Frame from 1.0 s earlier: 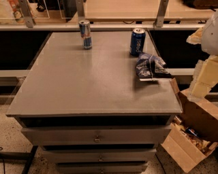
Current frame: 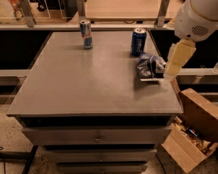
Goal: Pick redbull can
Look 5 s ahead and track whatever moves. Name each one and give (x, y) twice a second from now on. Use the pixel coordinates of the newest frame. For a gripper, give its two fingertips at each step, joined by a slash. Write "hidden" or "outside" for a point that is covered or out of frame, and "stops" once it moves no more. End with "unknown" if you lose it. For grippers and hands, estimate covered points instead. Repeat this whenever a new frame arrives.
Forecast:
robot gripper: (168, 77)/(167, 27) (141, 61)/(149, 19) (118, 50)/(131, 15) (103, 46)/(119, 14) (102, 47)/(118, 15) (88, 46)/(105, 17) (80, 47)/(96, 21) (80, 47)/(97, 24) (77, 46)/(96, 27) (73, 44)/(90, 26) (70, 39)/(82, 27)

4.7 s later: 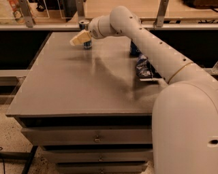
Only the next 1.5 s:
Red Bull can: (86, 35) (83, 36) (80, 35) (78, 34)
robot gripper: (71, 43)/(88, 26) (70, 37)/(79, 27) (69, 32)/(74, 26) (68, 29)/(72, 25)

